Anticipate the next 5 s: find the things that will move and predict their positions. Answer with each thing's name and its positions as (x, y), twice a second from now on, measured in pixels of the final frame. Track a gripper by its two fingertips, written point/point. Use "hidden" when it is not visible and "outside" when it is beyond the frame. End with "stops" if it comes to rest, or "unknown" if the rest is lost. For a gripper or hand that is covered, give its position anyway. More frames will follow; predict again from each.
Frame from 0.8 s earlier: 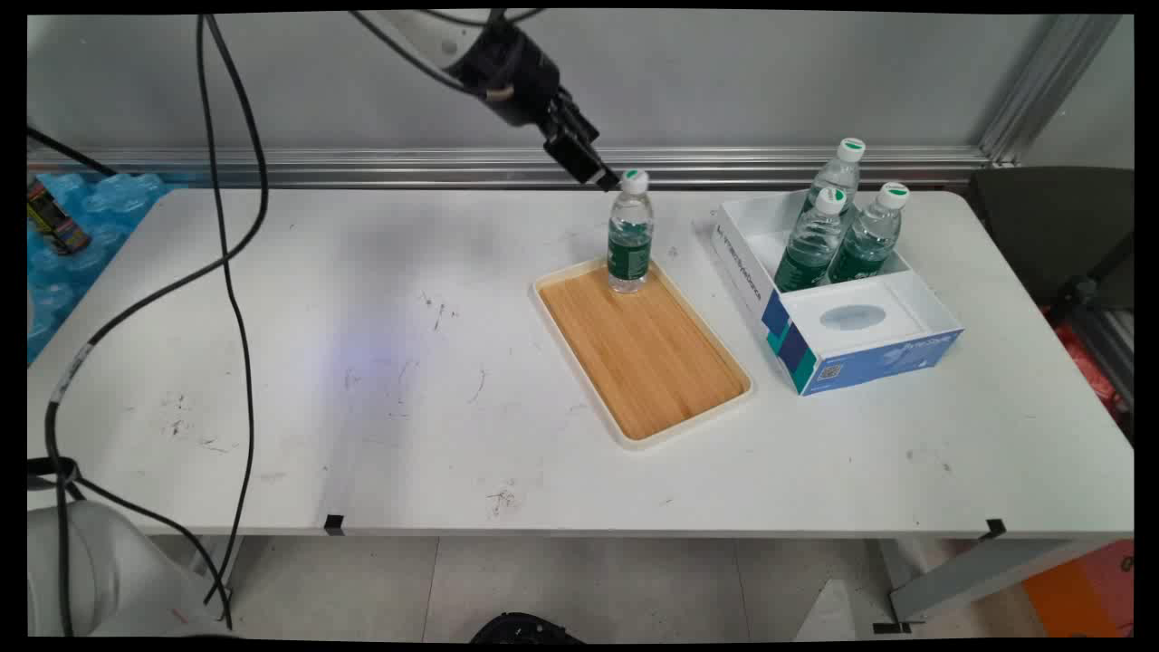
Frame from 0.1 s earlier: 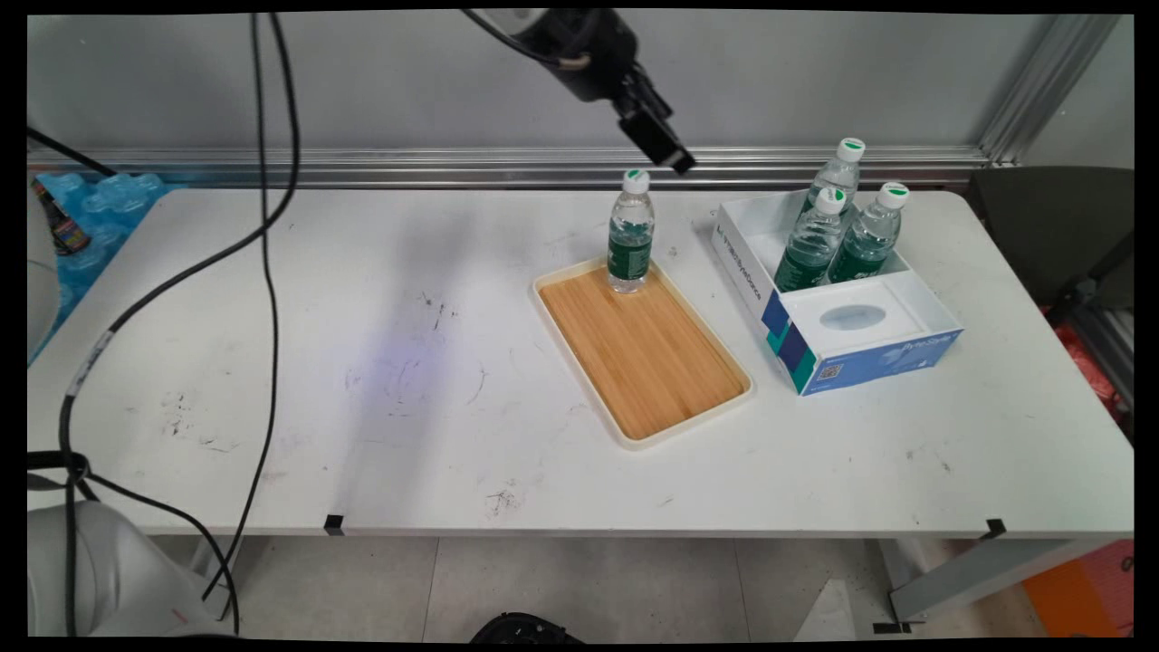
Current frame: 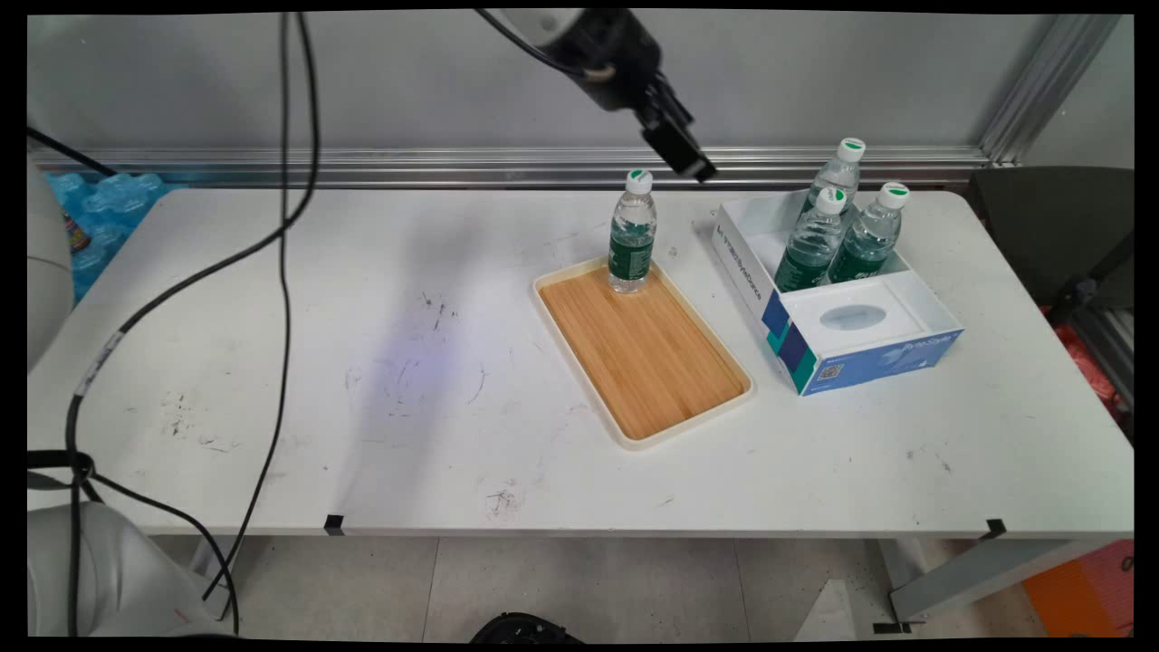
water bottle with green label: (808, 250) (808, 250) (808, 250) (808, 250) (807, 248) (809, 232) (804, 200) (759, 193) (705, 214) (692, 256) (689, 296)
robot gripper: (703, 179)/(708, 167) (770, 218)/(769, 199) (794, 248)/(790, 224) (814, 262)/(806, 234) (819, 259)/(810, 236) (822, 245)/(814, 224) (816, 215)/(811, 195) (770, 208)/(769, 185) (715, 229)/(719, 202) (701, 271)/(705, 244) (698, 313)/(703, 285)

